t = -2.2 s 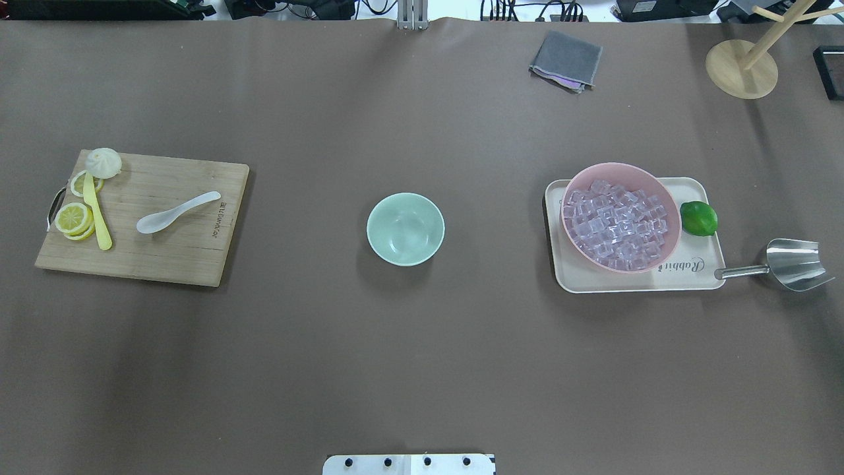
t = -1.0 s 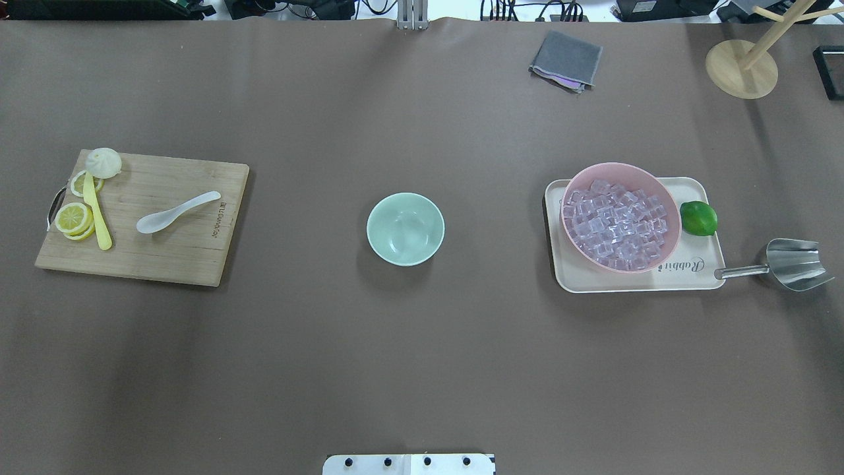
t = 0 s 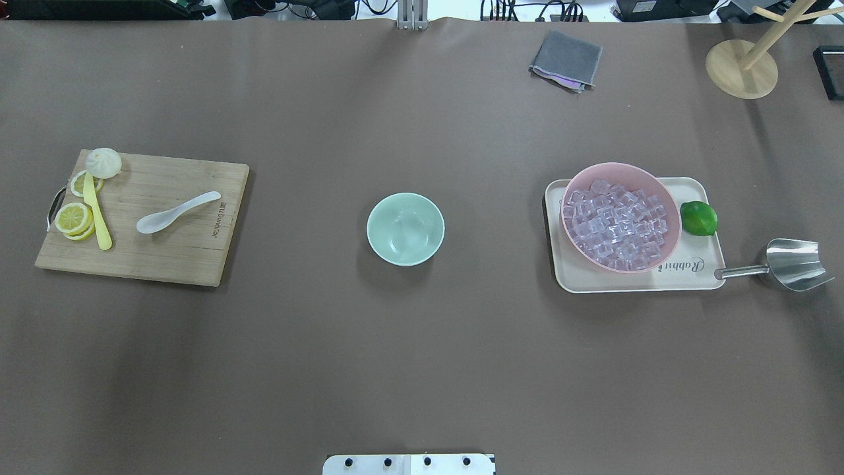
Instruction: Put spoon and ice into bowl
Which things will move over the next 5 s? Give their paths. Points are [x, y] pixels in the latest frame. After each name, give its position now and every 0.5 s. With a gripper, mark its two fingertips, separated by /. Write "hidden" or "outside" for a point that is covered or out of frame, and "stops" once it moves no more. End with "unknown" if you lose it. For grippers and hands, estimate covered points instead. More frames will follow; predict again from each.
clear ice cube: [585, 240] [585, 240] [585, 240] [585, 240] [585, 240] [585, 240] [585, 240] [585, 240] [581, 230] [548, 204] [454, 204]
robot's left gripper: outside outside outside outside/[39, 168] [52, 166]/[99, 171] [65, 164]/[112, 169] [65, 164]/[112, 169] [65, 165]/[112, 170] [66, 165]/[113, 170] [93, 168]/[138, 175] [147, 185]/[187, 199]
robot's right gripper: outside outside [800, 188]/[836, 172] [659, 210]/[701, 196] [593, 219]/[632, 204] [581, 232]/[615, 218] [581, 237]/[609, 225] [586, 236]/[605, 227] [592, 228]/[604, 223] [555, 202]/[567, 198] [462, 209]/[476, 207]

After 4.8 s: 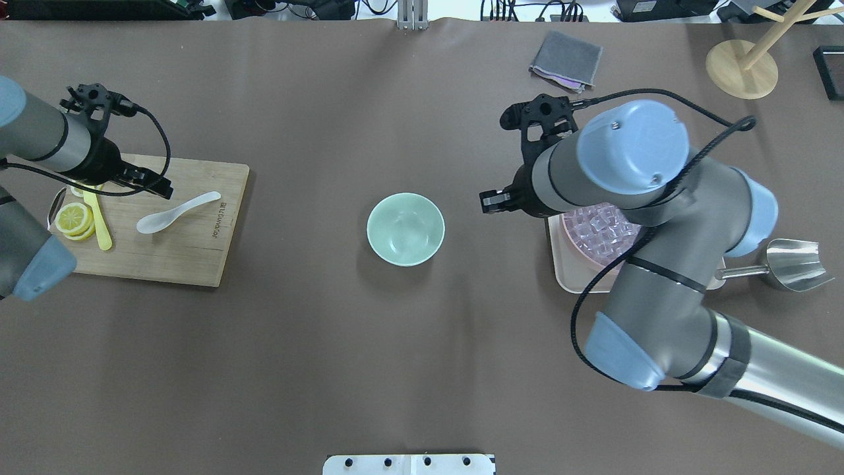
white ceramic spoon: [174, 215] [174, 215] [174, 215] [174, 215] [174, 215] [174, 215] [176, 220] [189, 217] [265, 206] [368, 215] [397, 218]
clear ice cube: [484, 202] [406, 207] [398, 230] [405, 244] [409, 245] stops
robot's left gripper: [127, 180]/[168, 192] [165, 185]/[202, 203] [180, 191]/[214, 210] [191, 201]/[219, 224] [179, 184]/[203, 211] [176, 190]/[196, 214] [186, 204]/[193, 212] [199, 204]/[204, 209] [275, 189]/[282, 193] [373, 198]/[381, 200] [400, 198]/[409, 200]
robot's right gripper: [495, 206]/[508, 203] [426, 210]/[439, 209] [398, 221]/[414, 220] [386, 220]/[430, 217] [412, 228]/[462, 224] [425, 229]/[475, 224] [428, 222]/[478, 218] [442, 204]/[493, 201] [559, 169]/[608, 160] [657, 155]/[702, 144] [687, 164]/[732, 152]

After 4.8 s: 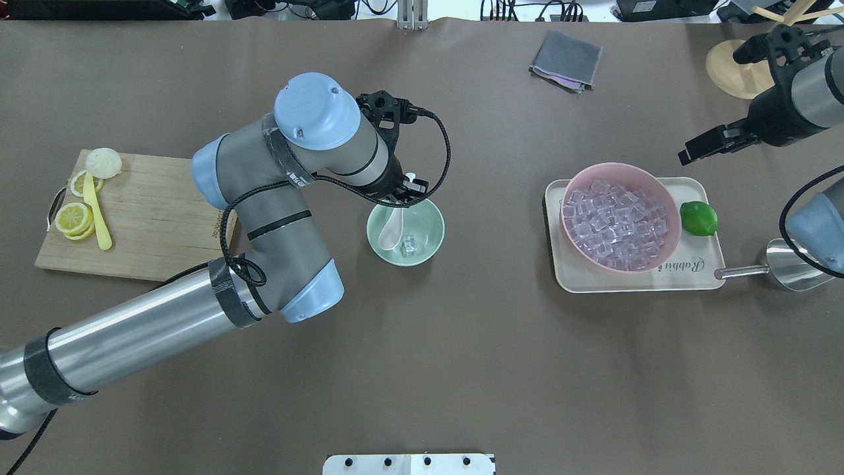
robot's left gripper: [397, 200]/[405, 201] [382, 192]/[414, 199] [248, 149]/[293, 160] [85, 123]/[133, 136] outside outside outside outside outside stops
robot's right gripper: [681, 160]/[726, 148] [694, 167]/[739, 156] [721, 162]/[767, 151] [787, 157]/[832, 141] outside outside outside outside outside stops

